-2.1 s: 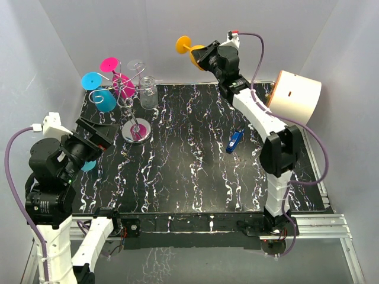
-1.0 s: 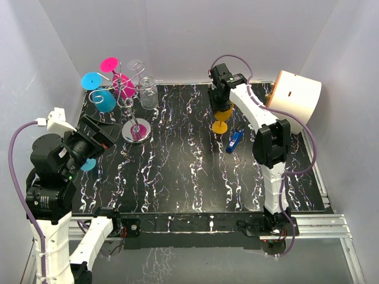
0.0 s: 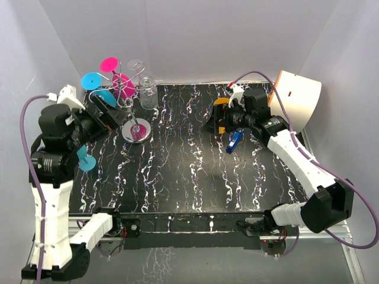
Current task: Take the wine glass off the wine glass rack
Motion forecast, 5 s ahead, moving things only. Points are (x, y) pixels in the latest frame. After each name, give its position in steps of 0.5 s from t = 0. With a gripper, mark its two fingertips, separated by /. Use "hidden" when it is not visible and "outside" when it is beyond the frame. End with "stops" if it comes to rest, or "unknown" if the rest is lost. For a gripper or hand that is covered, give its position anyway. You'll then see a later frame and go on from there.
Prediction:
blue wine glass: (101, 95) (101, 95) (101, 95) (101, 95) (101, 95) (100, 96) (99, 96) (99, 93) (97, 90) (98, 87) (100, 91)
robot's left gripper: (108, 125)/(126, 113) (82, 97)/(107, 87) (68, 101)/(90, 89) (67, 91)/(83, 75) (81, 95)/(84, 80) (87, 91)/(86, 83) (86, 84)/(86, 82) (85, 81)/(85, 80) (80, 76)/(80, 75) (88, 73)/(88, 72) (91, 76)/(91, 75)

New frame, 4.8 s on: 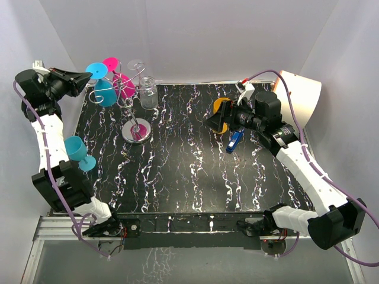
blue wine glass: (102, 88) (96, 96) (71, 86) (130, 61) (152, 83) (159, 91) (166, 97) (191, 116) (214, 126) (205, 116) (205, 115)
robot's left gripper: (91, 74)/(90, 74) (86, 83)/(86, 82) (70, 74)/(71, 74) (122, 72)/(123, 73) (126, 88)/(125, 88) (124, 91)/(124, 91) (130, 93)/(126, 92) (135, 104)/(135, 92) (118, 116)/(130, 105) (116, 120)/(129, 109) (116, 120)/(129, 109)
robot's right gripper: (204, 121)/(219, 117) (204, 121)/(219, 117) (205, 121)/(219, 117) (204, 121)/(219, 117) (201, 100)/(205, 97) (179, 95)/(174, 95) (178, 92)/(177, 92) (199, 110)/(199, 110) (208, 125)/(208, 125) (197, 113)/(197, 113) (197, 114)/(198, 113)

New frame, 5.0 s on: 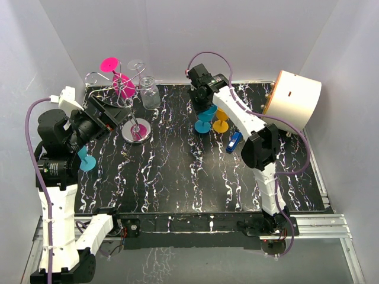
robot's left gripper: (116, 120)/(129, 109) (115, 121)/(129, 110) (116, 123)/(130, 111) (124, 106)/(136, 94) (137, 72)/(154, 63) (136, 76)/(160, 75) (135, 83)/(158, 82) (139, 83)/(157, 83) (139, 82)/(155, 82) (140, 81)/(154, 81) (143, 82)/(157, 82)
robot's right gripper: (197, 113)/(198, 113) (189, 110)/(197, 107) (196, 116)/(216, 108) (195, 136)/(212, 129) (198, 132)/(215, 124) (213, 124)/(234, 119) (225, 120)/(249, 118) stops

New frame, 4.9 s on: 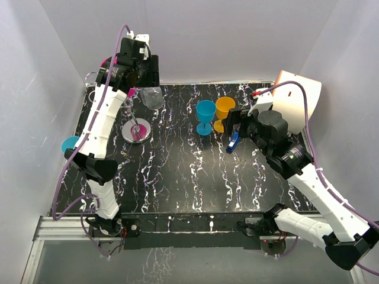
clear wine glass: (152, 95) (150, 93) (150, 96) (146, 96) (143, 95) (143, 94) (147, 92) (156, 90) (167, 90) (175, 92) (180, 96)
robot's left gripper: (143, 82)/(156, 82) (141, 81)/(155, 81) (139, 84)/(153, 84) (134, 85)/(148, 85) (131, 82)/(145, 81) (130, 82)/(144, 81) (136, 80)/(149, 79) (146, 77)/(159, 77) (155, 77)/(167, 76) (160, 79)/(171, 76) (164, 87)/(174, 82)
robot's right gripper: (223, 120)/(247, 116) (223, 119)/(246, 116) (221, 120)/(244, 116) (221, 120)/(244, 116) (223, 121)/(246, 117) (225, 120)/(248, 116) (225, 120)/(248, 116) (221, 122)/(243, 119) (202, 125)/(220, 123) (185, 111)/(195, 116) (184, 100)/(186, 104)

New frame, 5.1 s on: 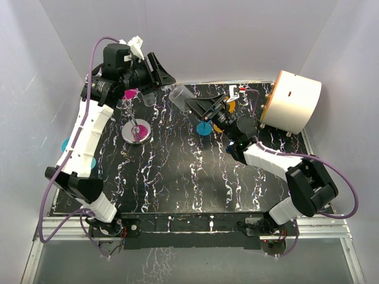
clear wine glass: (181, 98) (186, 100) (199, 125) (239, 157) (249, 158) stops
robot's left gripper: (164, 86)/(174, 81) (166, 90)/(173, 83) (151, 104)/(167, 97) (133, 110)/(153, 106) (127, 113)/(147, 108) (125, 114)/(146, 109) (119, 111)/(142, 106) (98, 95)/(126, 89) (77, 70)/(102, 62) (78, 70)/(85, 55) (98, 75)/(100, 65)
robot's right gripper: (186, 99)/(186, 102) (191, 100)/(191, 100) (202, 124)/(203, 124) (235, 156)/(236, 156) (246, 152)/(247, 153) (250, 153)/(251, 153) (246, 150)/(253, 155) (243, 134)/(263, 143) (234, 131)/(254, 134) (230, 132)/(249, 134) (229, 132)/(248, 134)

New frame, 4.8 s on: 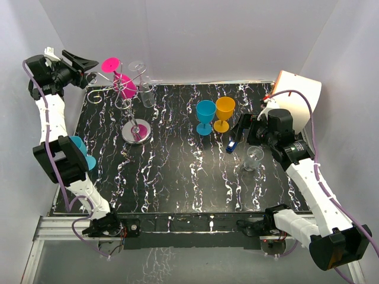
robot's left gripper: (95, 75)/(97, 63) (103, 70)/(104, 63) (105, 73)/(105, 65) (88, 77)/(95, 62) (81, 57)/(96, 47) (106, 59)/(123, 57) (101, 63)/(125, 60) (99, 63)/(123, 60) (98, 66)/(120, 61) (100, 65)/(122, 60) (103, 64)/(123, 60)

